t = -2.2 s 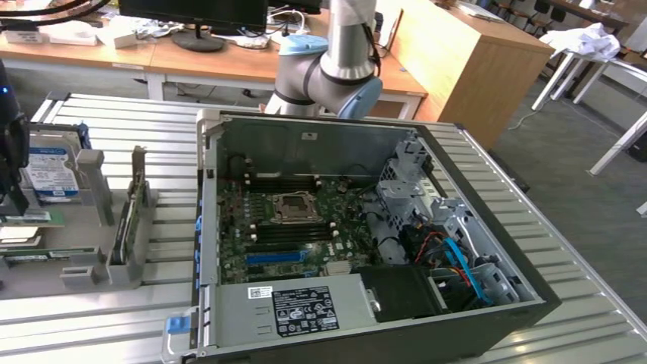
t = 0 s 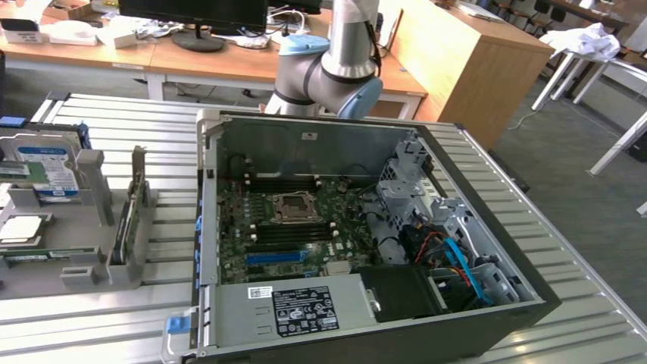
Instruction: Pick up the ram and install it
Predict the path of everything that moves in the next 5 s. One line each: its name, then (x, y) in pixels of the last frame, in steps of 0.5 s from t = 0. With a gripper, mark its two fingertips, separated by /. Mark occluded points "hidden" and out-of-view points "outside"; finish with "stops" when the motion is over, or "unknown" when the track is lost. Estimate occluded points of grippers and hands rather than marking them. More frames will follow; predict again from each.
green RAM stick: (0, 171) (0, 164) (0, 157) (0, 156) (0, 156) (3, 156) (8, 156) (24, 156) (39, 157) (54, 157) (69, 157)
gripper: outside outside outside outside outside (2, 147)/(1, 148) (18, 147)/(17, 148) (37, 148)/(36, 149) (56, 148)/(55, 149) (75, 149)/(74, 150) (94, 150)/(93, 151)

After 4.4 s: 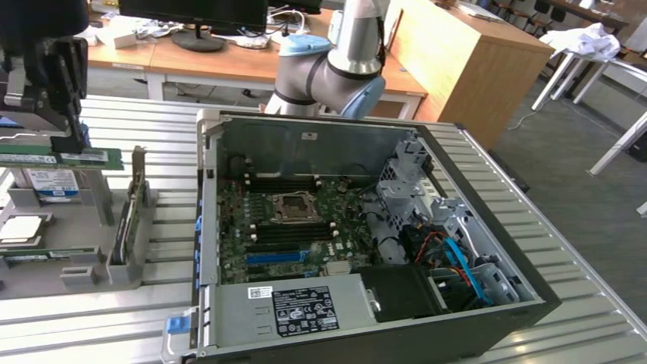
green RAM stick: (51, 157) (66, 157) (83, 158) (102, 158) (121, 159) (141, 160) (159, 160) (177, 161) (194, 161) (212, 161) (229, 162)
gripper: (71, 149)/(70, 150) (90, 149)/(89, 151) (110, 150)/(109, 151) (129, 151)/(129, 152) (148, 151)/(148, 152) (167, 152)/(167, 153) (185, 152)/(185, 153) (202, 153)/(202, 154) (219, 154)/(219, 155) (236, 154)/(236, 155) (252, 155)/(252, 156)

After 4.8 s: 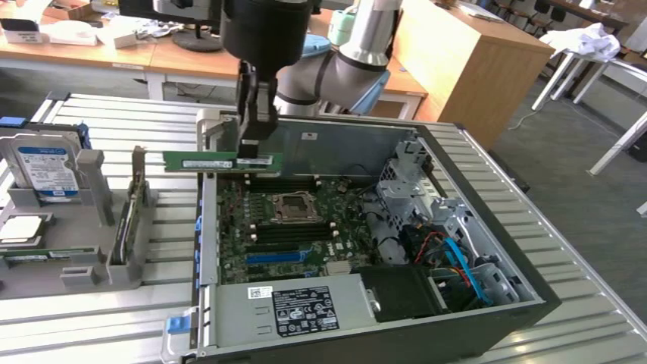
green RAM stick: (222, 162) (238, 162) (254, 163) (270, 163) (281, 164) (286, 164) (291, 165) (299, 166) (310, 166) (319, 167) (323, 167)
gripper: (246, 155)/(246, 156) (262, 155)/(262, 156) (278, 156)/(278, 157) (292, 157)/(293, 158) (301, 157)/(301, 158) (303, 157)/(303, 158) (313, 158)/(313, 159) (322, 159)/(322, 160) (331, 160)/(331, 161) (341, 161)/(341, 162) (345, 162)/(345, 162)

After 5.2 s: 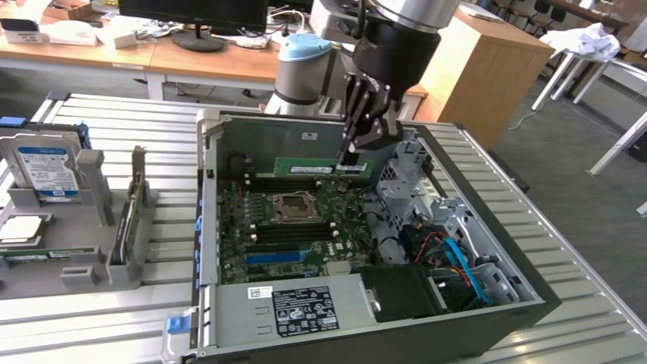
green RAM stick: (325, 167) (321, 162) (318, 159) (318, 156) (317, 154) (317, 154) (317, 156) (316, 158) (316, 158) (315, 161) (314, 164)
gripper: (345, 161)/(345, 162) (342, 158)/(343, 159) (339, 152)/(339, 153) (337, 148)/(338, 149) (337, 148)/(337, 149) (337, 148)/(337, 149) (336, 152)/(336, 153) (335, 152)/(336, 153) (335, 153)/(336, 154) stops

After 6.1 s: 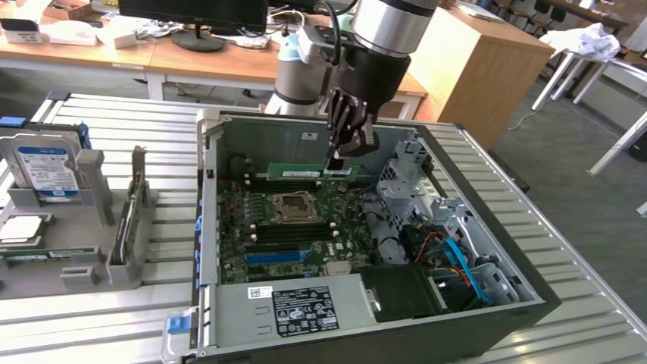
green RAM stick: (312, 172) (311, 176) (310, 180) (310, 184) (309, 187) (308, 190) (307, 194) (306, 197) (305, 200) (304, 203) (303, 206)
gripper: (331, 167)/(331, 168) (330, 171)/(330, 172) (329, 175)/(329, 176) (328, 178)/(328, 178) (327, 181)/(327, 182) (326, 184)/(326, 185) (325, 188)/(325, 189) (324, 191)/(324, 192) (323, 195)/(323, 196) (322, 198)/(322, 199) (321, 201)/(321, 202)

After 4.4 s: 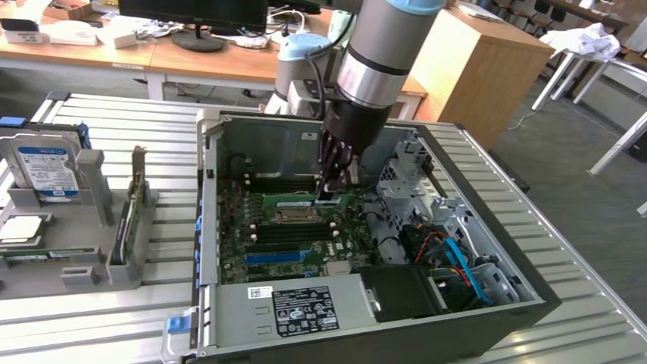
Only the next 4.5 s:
green RAM stick: (304, 202) (303, 206) (302, 209) (300, 213) (299, 216) stops
gripper: (322, 197)/(322, 198) (321, 201)/(321, 202) (320, 204)/(320, 205) (319, 207)/(319, 208) (318, 211)/(318, 212) stops

